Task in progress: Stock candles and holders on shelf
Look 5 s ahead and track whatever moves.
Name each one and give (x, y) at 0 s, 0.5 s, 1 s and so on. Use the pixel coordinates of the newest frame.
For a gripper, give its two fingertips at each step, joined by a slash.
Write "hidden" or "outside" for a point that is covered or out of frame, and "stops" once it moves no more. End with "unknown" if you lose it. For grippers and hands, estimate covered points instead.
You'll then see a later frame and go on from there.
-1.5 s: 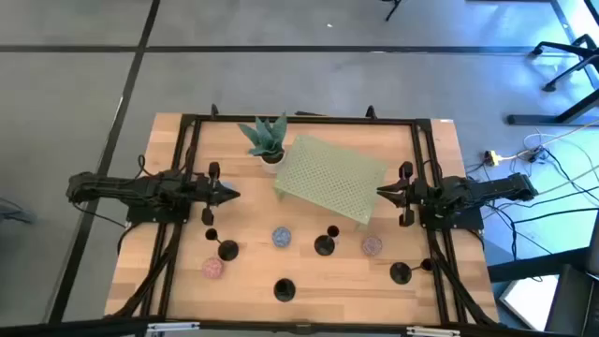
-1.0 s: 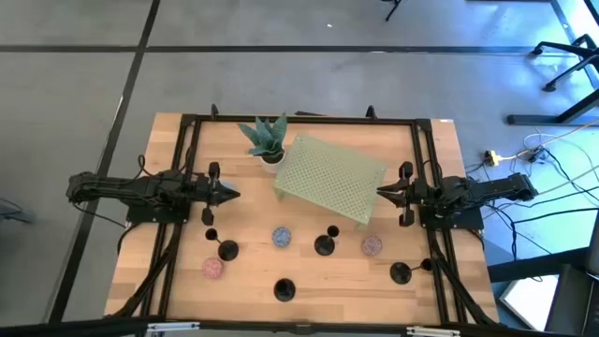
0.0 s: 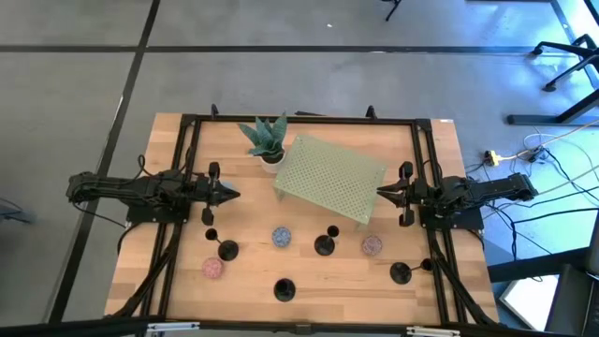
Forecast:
robot's left gripper: (240, 195)/(240, 195) (240, 195)/(240, 195) (240, 195)/(240, 195) (240, 195)/(240, 195) (240, 195)/(240, 195) (241, 191)/(241, 191) (240, 188)/(240, 188) (235, 172)/(236, 178) stops
robot's right gripper: (377, 192)/(377, 189) (377, 192)/(377, 189) (377, 192)/(377, 189) (377, 192)/(377, 189) (378, 190)/(378, 188) (383, 181)/(383, 179) (397, 172)/(397, 169) (398, 200)/(394, 189) (421, 237)/(411, 227) (426, 251)/(415, 244) (430, 262)/(418, 255)

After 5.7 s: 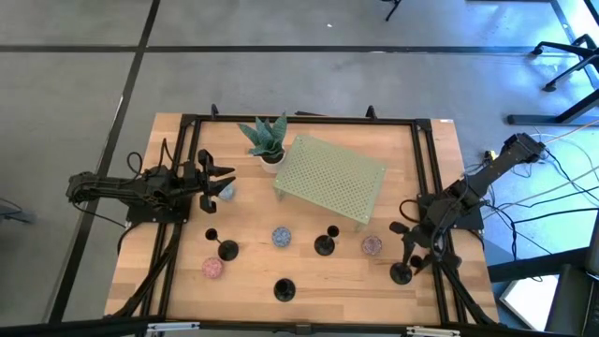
tall black candle holder: (407, 269) (397, 259) (381, 243) (385, 190) (390, 155) (387, 152) (384, 154) (383, 153) (383, 153) (382, 154) (381, 160)
robot's left gripper: (235, 171)/(236, 178) (235, 171)/(236, 177) (235, 170)/(236, 177) (236, 171)/(236, 178) (235, 170)/(235, 176) (220, 160)/(220, 167) (240, 168)/(240, 177) (243, 167)/(243, 177) stops
robot's right gripper: (413, 275)/(402, 267) (395, 263)/(393, 260) (379, 233)/(377, 230) (382, 183)/(383, 180) (396, 137)/(398, 135) (389, 138)/(391, 136) (384, 136)/(387, 135) (378, 139)/(382, 136) (375, 143)/(383, 135) (378, 146)/(389, 133) (379, 160)/(387, 146)

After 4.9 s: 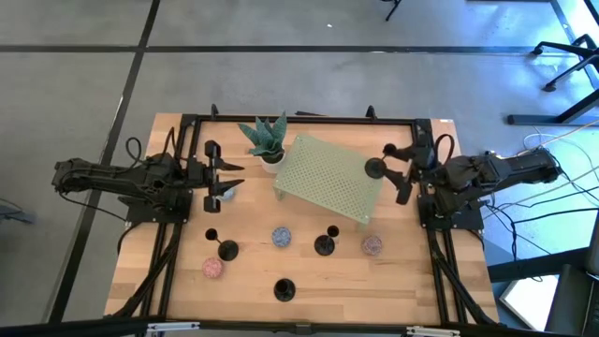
tall black candle holder: (381, 161) (384, 154) (383, 154) (380, 153) stops
robot's right gripper: (376, 166)/(383, 151) (381, 154)/(392, 141) (379, 147)/(384, 142) (380, 144)/(382, 142) (380, 145)/(382, 143) (379, 140)/(381, 138) (376, 139)/(378, 137) (377, 140)/(379, 138) (374, 143)/(376, 141) (373, 146)/(378, 141) (378, 144)/(387, 136)

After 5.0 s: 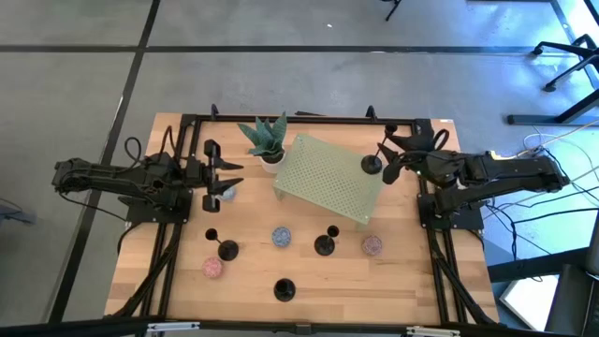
medium black candle holder: (327, 241) (327, 241) (327, 241) (327, 241) (327, 241) (327, 241) (323, 230) (324, 209) (337, 169) (341, 151) (343, 146)
robot's left gripper: (244, 168)/(244, 178) (245, 171)/(245, 181) (250, 184)/(248, 194) stops
robot's right gripper: (378, 144)/(387, 136) (378, 161)/(383, 152) (371, 231)/(367, 218) (341, 242)/(340, 228) (328, 243)/(329, 229) (324, 237)/(325, 232) (318, 222)/(319, 219) (321, 198)/(322, 196) (334, 151)/(336, 150) (335, 138)/(338, 136) (338, 130)/(340, 129)

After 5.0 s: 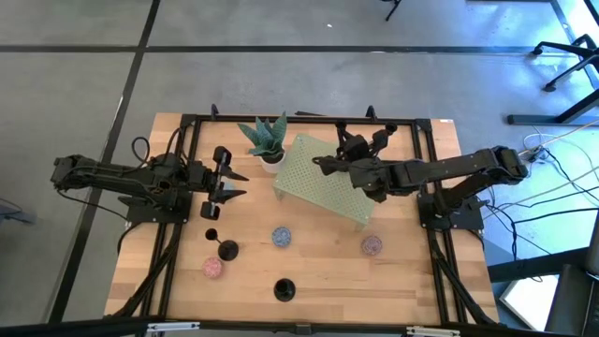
medium black candle holder: (343, 146) (340, 148) (339, 154) (341, 156) (343, 157) (344, 158) (345, 158) (348, 155) stops
robot's left gripper: (249, 181)/(247, 191) (249, 181)/(247, 191) (249, 181)/(247, 191) (249, 181)/(247, 191) (249, 181)/(247, 191) (249, 181)/(247, 191) (249, 181)/(247, 191) (248, 180)/(246, 191) (255, 183)/(253, 194) (279, 179)/(278, 190) (279, 180)/(278, 191)
robot's right gripper: (338, 130)/(340, 129) (335, 134)/(337, 133) (328, 140)/(330, 138) (328, 140)/(331, 138) (323, 146)/(331, 138) (330, 146)/(343, 135) (330, 142)/(344, 130) (336, 142)/(350, 132) (346, 167)/(361, 155) (341, 195)/(354, 180) (324, 206)/(330, 188)

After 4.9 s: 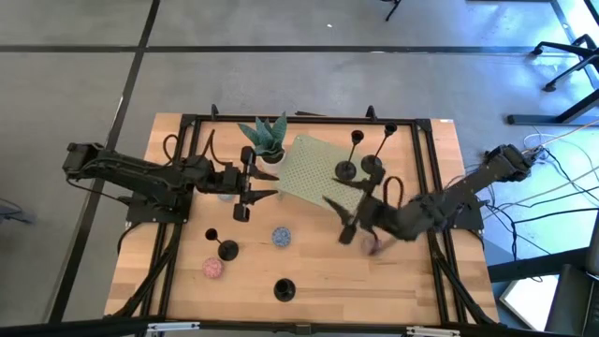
robot's left gripper: (279, 180)/(278, 191) (278, 174)/(278, 184) (277, 164)/(279, 174) stops
robot's right gripper: (324, 198)/(332, 180) (341, 202)/(348, 188) (338, 175)/(349, 165) (339, 162)/(350, 155) (337, 174)/(345, 167) (344, 167)/(355, 160) (342, 159)/(349, 154) (344, 157)/(346, 157) (347, 148)/(348, 148) (344, 150)/(345, 149) (342, 154)/(344, 153)

